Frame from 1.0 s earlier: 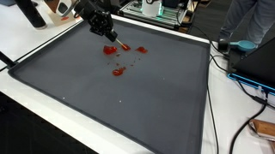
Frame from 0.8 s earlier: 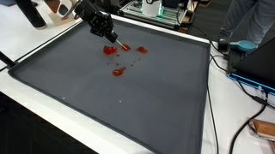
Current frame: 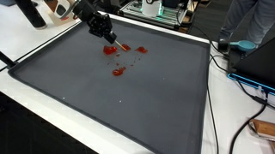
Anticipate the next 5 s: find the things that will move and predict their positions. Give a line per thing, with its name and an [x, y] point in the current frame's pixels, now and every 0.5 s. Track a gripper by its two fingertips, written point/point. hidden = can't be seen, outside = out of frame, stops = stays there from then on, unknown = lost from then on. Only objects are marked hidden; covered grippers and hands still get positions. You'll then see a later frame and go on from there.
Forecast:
thin wooden stick: [120, 45] [119, 42] [118, 38] [114, 34] [110, 32] [106, 33] [97, 35] [93, 34] [93, 37] [96, 43] [99, 47]
gripper: [113, 41]/[115, 40] [112, 38]/[114, 37] [112, 33]/[114, 32] [107, 28]/[109, 28] [104, 25]/[106, 25] [103, 25]/[105, 26] [92, 29]/[94, 30] [87, 27]/[89, 29] [88, 28]/[89, 31] [89, 33]/[90, 35] [91, 36]/[92, 38]

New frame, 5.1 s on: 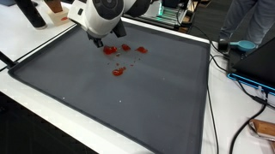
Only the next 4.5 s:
thin wooden stick: [99, 48] [101, 48] [103, 49] [105, 49] [108, 48] [105, 45] [102, 41] [99, 38] [98, 36] [97, 34]
gripper: [91, 36]/[92, 38] [92, 36]/[93, 39] [93, 37]/[94, 39] [95, 37]/[97, 40] [98, 37]/[99, 39] [98, 38]/[99, 40] [96, 36]/[98, 38] [93, 31]/[95, 33] [90, 30]/[92, 31] [91, 27]/[94, 28]

